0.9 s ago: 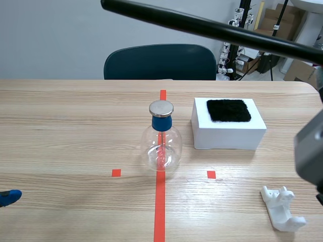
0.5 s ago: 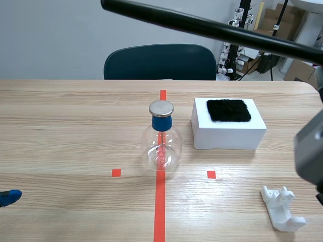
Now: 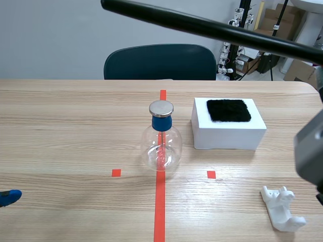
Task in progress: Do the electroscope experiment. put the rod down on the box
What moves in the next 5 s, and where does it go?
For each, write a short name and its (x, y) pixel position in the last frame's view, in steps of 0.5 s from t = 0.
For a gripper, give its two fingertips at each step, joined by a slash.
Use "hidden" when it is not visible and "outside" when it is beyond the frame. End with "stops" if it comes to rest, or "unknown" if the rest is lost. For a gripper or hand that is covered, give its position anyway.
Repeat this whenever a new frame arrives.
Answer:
black rod with red tape band: (267, 44) (265, 87) (249, 128) (240, 162) (236, 182) (234, 193) (227, 210) (226, 214) (223, 220) (221, 211) (223, 198)
robot's right gripper: (322, 73)/outside (303, 106)/(310, 96) (275, 140)/(278, 131) (264, 177)/(265, 169) (261, 183)/(260, 176) (260, 201)/(259, 194) (253, 215)/(251, 207) (252, 219)/(250, 212) (249, 228)/(247, 221) outside/(242, 204) outside/(241, 195)

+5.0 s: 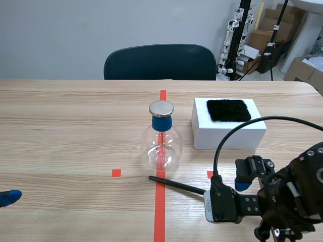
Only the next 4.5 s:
robot's right gripper: outside/(241, 195) (238, 238)/(232, 182) (236, 179)/(254, 122) (251, 184)/(294, 136) (249, 183)/(291, 135) stops

